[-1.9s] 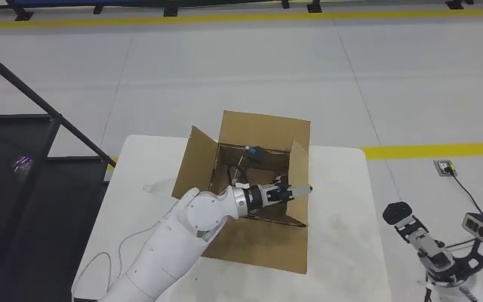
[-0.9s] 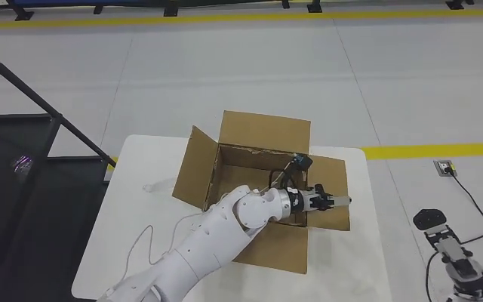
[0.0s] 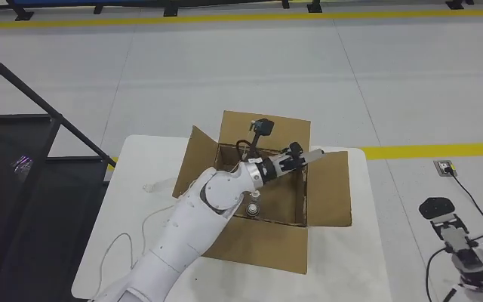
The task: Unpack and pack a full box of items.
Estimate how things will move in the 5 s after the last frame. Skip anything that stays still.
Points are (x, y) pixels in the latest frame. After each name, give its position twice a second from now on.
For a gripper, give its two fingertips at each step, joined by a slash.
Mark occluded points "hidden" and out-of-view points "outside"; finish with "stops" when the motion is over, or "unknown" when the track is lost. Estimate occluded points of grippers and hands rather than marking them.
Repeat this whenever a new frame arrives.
clear plastic bottle: (254, 199) (254, 199) (254, 199) (254, 199) (254, 199) (253, 180) (313, 164) (364, 188) (365, 212) (357, 219) (355, 220)
robot's left gripper: (299, 150)/(324, 153) (205, 132)/(217, 132) (140, 144)/(142, 143) (136, 151)/(135, 152) (136, 151)/(135, 152) (136, 151)/(135, 152) (136, 151)/(135, 152) (136, 151)/(135, 152) (136, 151)/(135, 152) (136, 151)/(135, 152) (142, 155)/(143, 157)
robot's right gripper: (449, 230)/(431, 199) (324, 198)/(348, 168) (257, 205)/(285, 177) (231, 200)/(265, 182) (234, 202)/(266, 188) (249, 186)/(256, 184) (302, 144)/(313, 141) (373, 191)/(383, 193) (364, 210)/(372, 212) (353, 211)/(375, 217) (366, 177)/(420, 182)

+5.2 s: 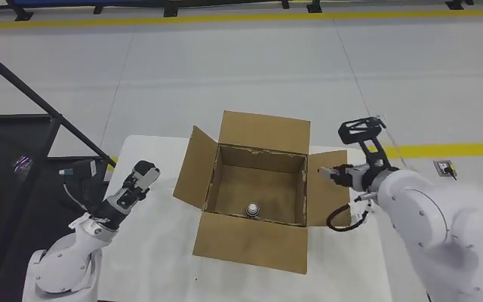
cardboard box: (258, 189) (258, 189) (258, 189) (258, 189) (258, 189) (258, 189) (258, 189) (253, 191) (246, 193) (242, 194) (238, 195)
purple spray can: (253, 211) (253, 211) (253, 211) (253, 204) (254, 196) (234, 180) (230, 177) (225, 180) (219, 182) (215, 183) (213, 183)
robot's left gripper: (151, 164)/(156, 171) (127, 166)/(123, 170) (134, 165)/(132, 169) (135, 165)/(147, 172) (159, 170)/(189, 181) (169, 170)/(190, 175) (176, 170)/(185, 172) (173, 171)/(173, 171) (165, 177)/(166, 177) (160, 181)/(161, 181) (126, 176)/(158, 174)
robot's right gripper: (317, 171)/(372, 159) (242, 198)/(281, 181) (232, 210)/(271, 198) (239, 205)/(255, 201) (262, 173)/(262, 173) (274, 179)/(278, 178) (259, 179)/(304, 169) (271, 173)/(318, 167) (273, 167)/(318, 165) (266, 171)/(311, 165) (234, 179)/(273, 161)

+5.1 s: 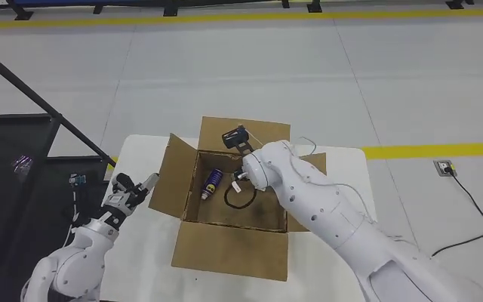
purple spray can: (212, 183) (212, 183) (210, 185) (227, 195) (243, 205) (254, 212) (255, 213) (257, 213) (260, 212) (264, 211) (287, 191)
robot's left gripper: (125, 177)/(159, 175) (148, 172)/(168, 173) (161, 170)/(162, 170) (162, 172)/(163, 172) (165, 177)/(170, 177) (146, 178)/(178, 182) (145, 176)/(177, 181) (143, 174)/(176, 179) (142, 173)/(174, 178) (138, 174)/(170, 178) (137, 174)/(169, 178)
robot's right gripper: (230, 179)/(268, 160) (226, 178)/(264, 159) (229, 179)/(267, 161) (230, 188)/(268, 169) (231, 199)/(269, 180) (232, 201)/(270, 185) (237, 210)/(276, 204) (249, 208)/(273, 206) (253, 197)/(261, 196) (255, 205)/(268, 202) (254, 204)/(267, 200)

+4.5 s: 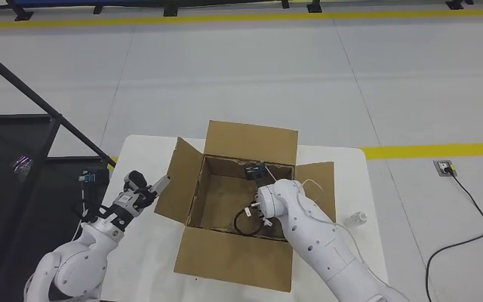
purple spray can: (264, 211) (287, 191) (311, 172) (337, 169) (360, 187) (354, 188) (349, 189) (344, 189) (342, 188) (341, 187) (336, 186)
robot's left gripper: (138, 174)/(170, 178) (137, 174)/(169, 178) (144, 172)/(175, 178) (149, 173)/(180, 179) (153, 172)/(184, 177) (156, 173)/(187, 178) (154, 174)/(185, 180) stops
robot's right gripper: (255, 205)/(268, 202) (254, 204)/(267, 200) (256, 178)/(271, 174) (354, 164)/(375, 163) (349, 189)/(365, 190) (339, 188)/(354, 190) (338, 186)/(351, 189) (336, 191)/(349, 194) (332, 187)/(349, 191) (329, 184)/(355, 189) (334, 169)/(372, 180)

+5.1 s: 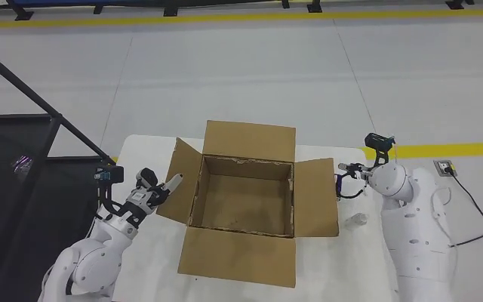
cardboard box: (244, 199) (244, 199) (250, 198) (250, 198) (250, 198) (250, 198) (250, 198) (245, 197) (239, 197) (230, 196) (224, 196)
purple spray can: (335, 186) hidden hidden hidden hidden hidden hidden hidden hidden (316, 183) (316, 183)
robot's left gripper: (150, 172)/(183, 176) (140, 167)/(178, 168) (153, 162)/(184, 164) (165, 162)/(165, 162) (156, 159)/(156, 159) (155, 169)/(185, 176) (154, 174)/(190, 179) (170, 172)/(188, 171) (168, 171)/(168, 171) (153, 174)/(153, 174) (149, 171)/(149, 171)
robot's right gripper: (338, 165)/(377, 179) (334, 157)/(369, 169) (329, 161)/(363, 170) (329, 161)/(363, 170) (329, 161)/(363, 170) (329, 161)/(363, 170) (329, 161)/(363, 170) (329, 161)/(363, 170) (329, 161)/(363, 170) (331, 163)/(367, 173) (329, 167)/(368, 178)

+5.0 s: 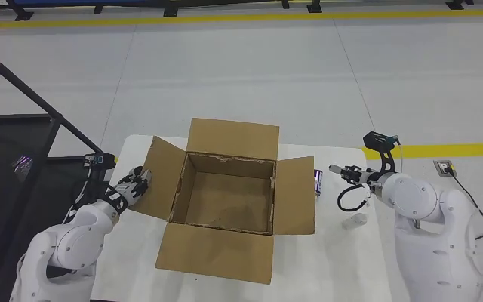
purple spray can: (316, 183) (316, 183) (316, 183) (316, 183) (316, 184) (315, 184) (315, 184) (311, 181) (295, 163) (279, 145) (248, 165)
robot's left gripper: (149, 171)/(149, 171) (130, 175)/(165, 172) stops
robot's right gripper: (329, 167)/(368, 178) (328, 168)/(367, 178) (312, 183)/(352, 186) (288, 183)/(325, 174) (260, 185)/(299, 170) (283, 166)/(325, 163) (300, 174)/(338, 178) (299, 180)/(334, 185) (307, 175)/(315, 176) (275, 148)/(285, 146) (219, 170)/(229, 165)

